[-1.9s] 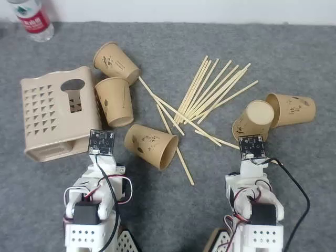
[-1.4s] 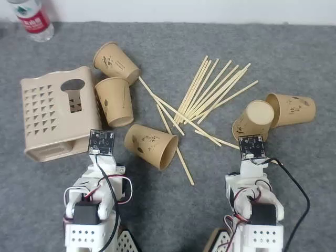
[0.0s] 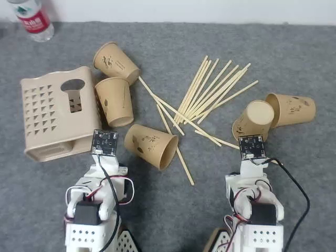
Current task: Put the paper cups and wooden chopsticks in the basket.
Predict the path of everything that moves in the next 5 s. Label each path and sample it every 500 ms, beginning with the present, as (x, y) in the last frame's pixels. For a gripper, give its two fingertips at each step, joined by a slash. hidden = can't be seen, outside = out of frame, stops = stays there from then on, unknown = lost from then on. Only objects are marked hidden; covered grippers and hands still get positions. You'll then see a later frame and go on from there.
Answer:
left gripper: (113, 167)/(116, 167) (123, 168)/(127, 169) (128, 168)/(131, 169) (124, 167)/(128, 169) stops
right gripper: (239, 174)/(242, 174) (239, 174)/(242, 174) (239, 174)/(242, 174) (242, 163)/(245, 163) (242, 162)/(245, 162) (245, 146)/(248, 146) (251, 147)/(254, 147) (273, 170)/(276, 170) (269, 173)/(273, 174) (308, 164)/(312, 165) (331, 163)/(334, 164)

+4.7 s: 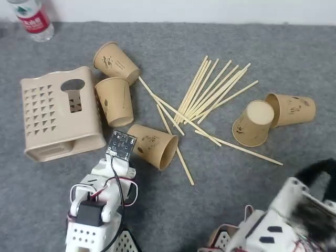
left gripper: (124, 167)/(128, 169) (124, 167)/(128, 169) (124, 167)/(128, 169) (124, 167)/(128, 168) (123, 165)/(127, 166) (114, 159)/(122, 159) (100, 146)/(115, 145) (85, 138)/(106, 137) (70, 133)/(96, 132) (61, 132)/(90, 128) (58, 133)/(82, 129)
right gripper: (328, 160)/(332, 161) (333, 165)/(334, 167) (335, 169)/(335, 172) (335, 169)/(335, 172) (323, 157)/(324, 159) (286, 140)/(290, 141) (242, 146)/(245, 146) (225, 149)/(228, 148) stops

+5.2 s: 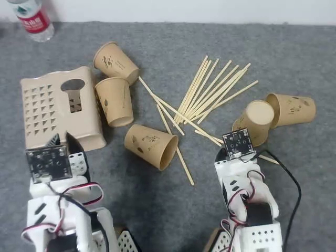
beige plastic basket: (63, 114) (63, 114) (63, 114) (63, 114) (63, 114) (63, 114) (62, 114) (60, 108) (42, 94) (30, 81) (29, 68)
left gripper: (58, 133)/(67, 131) (25, 123)/(39, 117) (12, 101)/(31, 95) (32, 69)/(51, 65) (62, 70)/(80, 66) (74, 82)/(92, 78) (76, 85)/(94, 81) (79, 81)/(97, 80) (63, 68)/(81, 68) (40, 44)/(60, 40) (22, 13)/(42, 8)

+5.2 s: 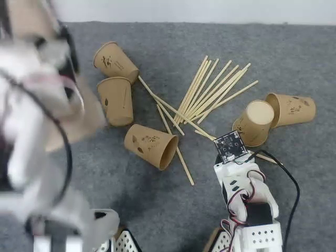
beige plastic basket: (41, 92) (38, 135) (45, 141) (55, 134) (65, 128) (75, 122) stops
brown paper cup: (116, 101) (116, 101) (116, 101) (124, 99) (132, 96) (140, 93) (145, 92) stops
left gripper: (41, 37)/(64, 25) (59, 125)/(81, 108) (61, 121)/(73, 105) (65, 117)/(75, 106) (69, 113)/(78, 108) (72, 110)/(80, 109) (57, 100)/(65, 99) (53, 93)/(62, 91) (51, 82)/(62, 80) (75, 87)/(92, 88) (82, 84)/(100, 77)

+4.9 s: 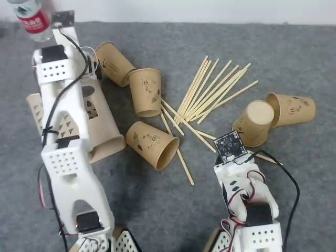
beige plastic basket: (75, 123) (79, 122) (79, 122) (79, 122) (79, 122) (79, 122) (79, 122) (79, 122) (79, 122) (79, 122) (76, 116)
left gripper: (81, 84)/(99, 78) (85, 82)/(102, 72) (69, 78)/(81, 79) (64, 76)/(77, 82) (68, 76)/(81, 84) (69, 78)/(81, 88) (65, 79)/(78, 90) (71, 87)/(83, 101) (74, 87)/(85, 99) (77, 87)/(86, 96) (74, 79)/(82, 87)

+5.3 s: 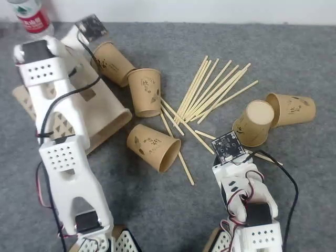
beige plastic basket: (71, 107) (63, 84) (64, 106) (68, 131) (73, 153) (51, 124) (52, 118) (60, 121) (61, 126) (63, 131) (64, 124)
left gripper: (66, 68)/(74, 76) (43, 38)/(52, 46) (19, 82)/(26, 97) (4, 115)/(12, 137) (21, 100)/(38, 132) (17, 90)/(36, 115) (26, 88)/(46, 113) (44, 87)/(59, 110) (52, 87)/(65, 110) (61, 87)/(72, 110) (51, 83)/(67, 107)

